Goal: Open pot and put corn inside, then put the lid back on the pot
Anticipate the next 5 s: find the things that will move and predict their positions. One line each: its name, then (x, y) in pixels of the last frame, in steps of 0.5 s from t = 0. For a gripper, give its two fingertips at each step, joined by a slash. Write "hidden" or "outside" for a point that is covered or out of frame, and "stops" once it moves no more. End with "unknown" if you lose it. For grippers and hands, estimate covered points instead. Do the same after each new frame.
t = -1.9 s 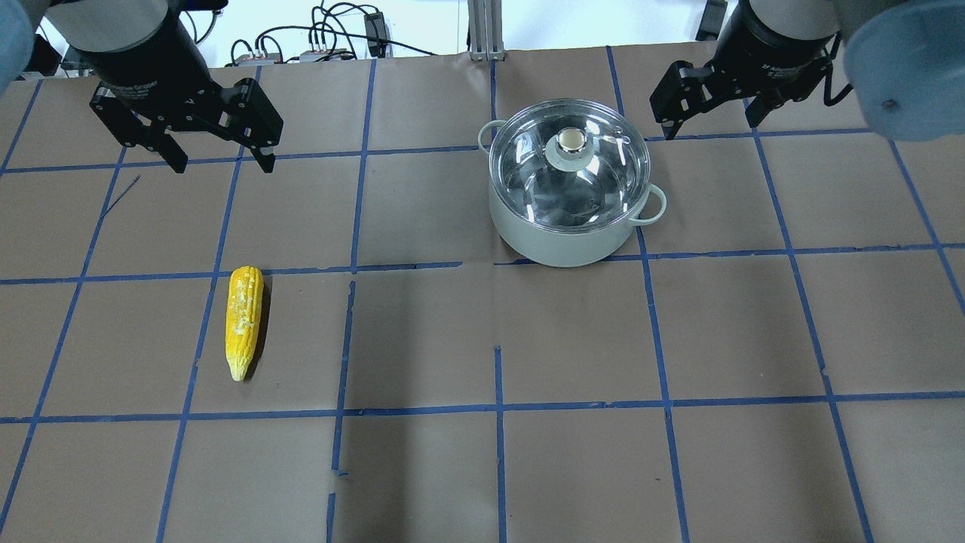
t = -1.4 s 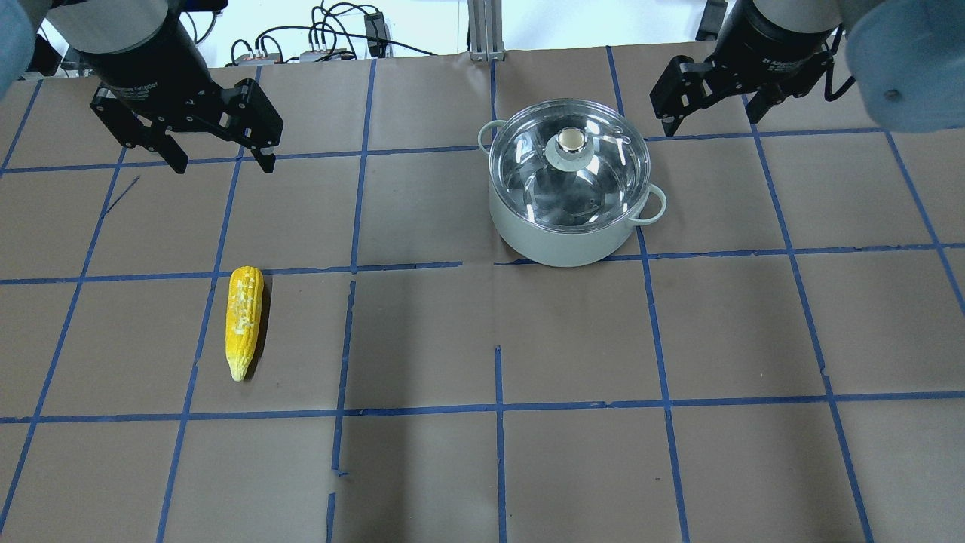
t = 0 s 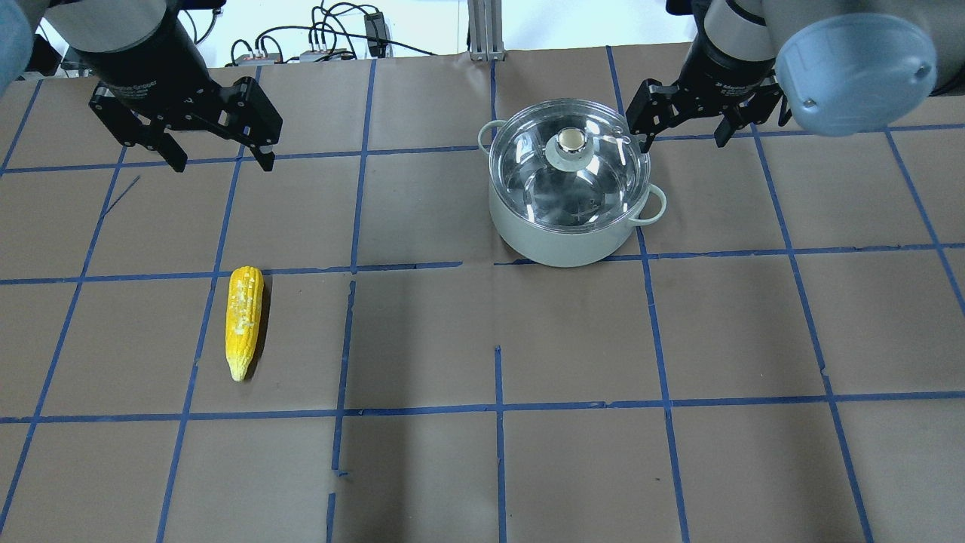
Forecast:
glass pot lid: (570, 164) (570, 164) (570, 164) (570, 164) (570, 164) (571, 164) (574, 163) (597, 144) (668, 139) (715, 162) (739, 173)
robot's left gripper: (186, 165)/(267, 164) (188, 166)/(269, 164) (187, 166)/(269, 165) (187, 166)/(268, 164) (187, 166)/(268, 164) (187, 166)/(268, 165) (187, 166)/(268, 165) (186, 167)/(267, 167) (209, 210)/(282, 209) (212, 252)/(273, 253) (199, 280)/(252, 282)
robot's right gripper: (644, 147)/(713, 143) (637, 139)/(705, 135) (603, 128)/(667, 124) (550, 136)/(611, 130) (544, 135)/(600, 129) (550, 139)/(594, 135) (558, 138)/(589, 134) (575, 108)/(608, 104) (656, 104)/(695, 98) (719, 135)/(759, 129) (721, 142)/(760, 136)

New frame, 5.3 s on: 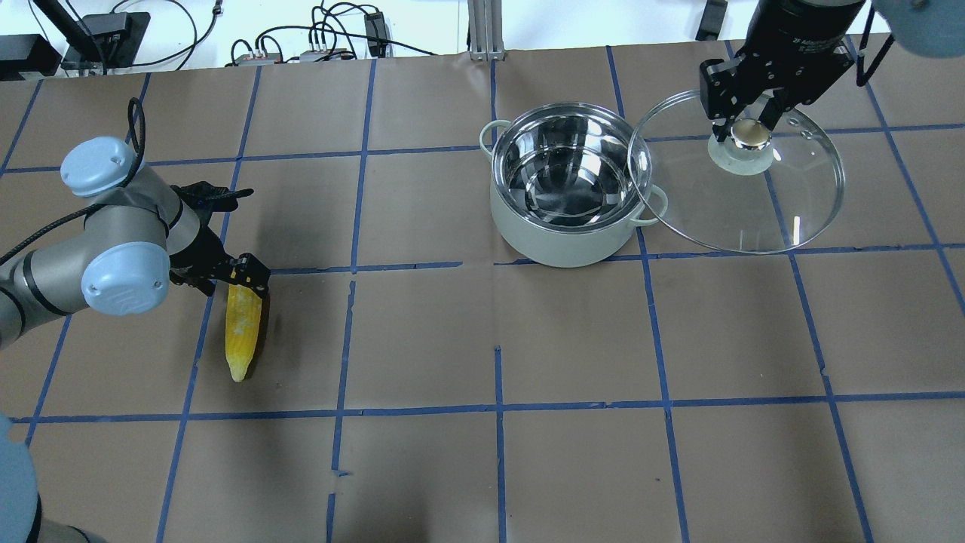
glass pot lid: (736, 170) (735, 167) (734, 162) (730, 155) (756, 155) (822, 155) (838, 157) (836, 160) (773, 159) (704, 158) (628, 154)
yellow corn cob: (243, 321) (242, 325) (260, 313) (312, 269) (405, 210) (502, 166) (547, 154) (551, 177) (559, 180) (567, 181) (567, 181)
robot's left gripper: (212, 289)/(261, 291) (234, 297)/(269, 296) (250, 291)/(267, 289) (308, 238)/(325, 236) (399, 177)/(417, 173) (493, 135)/(510, 131) (534, 125)/(551, 122) (528, 137)/(567, 133) (496, 125)/(553, 121) (383, 122)/(444, 123) (260, 143)/(331, 143)
robot's right gripper: (718, 137)/(758, 131) (717, 133)/(756, 128) (718, 130)/(757, 124) (713, 123)/(751, 117) (736, 122)/(774, 118) (815, 121)/(855, 117) (822, 123)/(862, 120) (820, 125)/(860, 122) (814, 122)/(854, 119) (691, 124)/(728, 121) (583, 124)/(616, 118)

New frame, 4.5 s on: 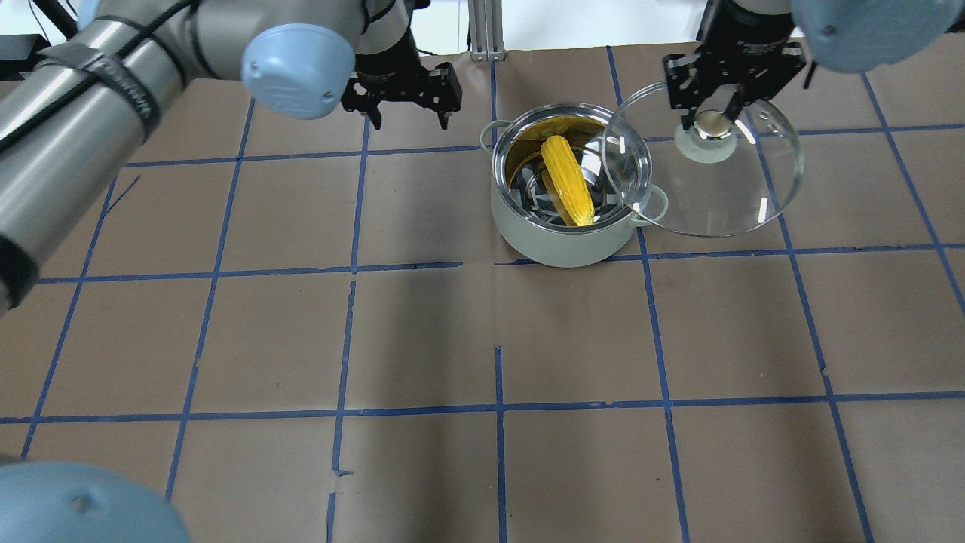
glass pot lid: (703, 158) (626, 154) (576, 152) (571, 156) (567, 160) stops
robot's left gripper: (381, 123)/(442, 123) (258, 143)/(329, 143) (227, 123)/(305, 122) (210, 144)/(288, 141) (211, 167)/(289, 164) stops
robot's right gripper: (688, 124)/(725, 121) (582, 124)/(615, 118) (558, 125)/(589, 118) (553, 133)/(582, 126) (546, 140)/(575, 133) (552, 139)/(580, 132) (554, 138)/(582, 131) (557, 140)/(585, 132) (550, 140)/(596, 126) (545, 128)/(599, 111) (560, 121)/(615, 105)

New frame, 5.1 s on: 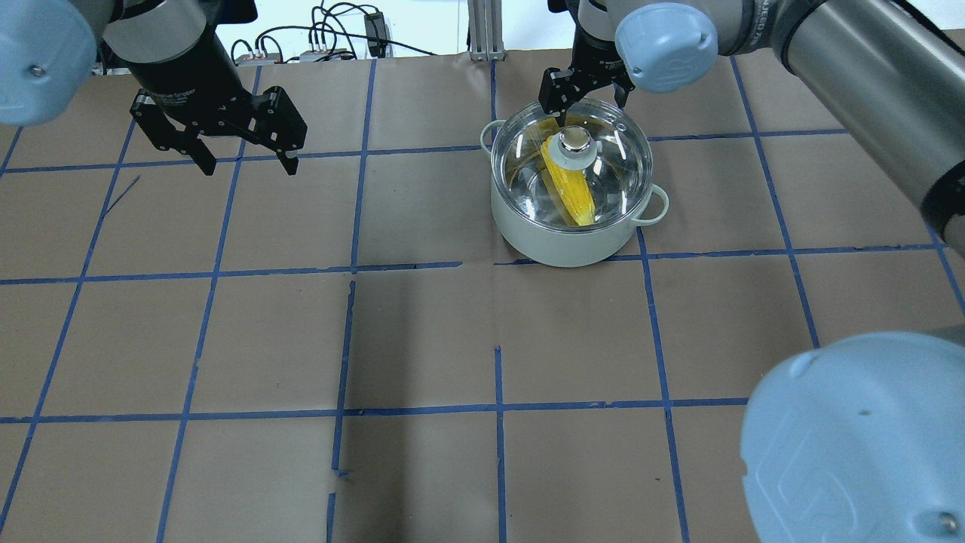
robot's right gripper: (561, 122)/(616, 105) (568, 129)/(623, 112) (572, 127)/(627, 109) (567, 109)/(622, 92) (564, 116)/(619, 100) (563, 120)/(617, 104) (562, 120)/(615, 103) (564, 133)/(617, 116) (562, 115)/(617, 98) (583, 97)/(643, 79) (656, 125)/(726, 110)

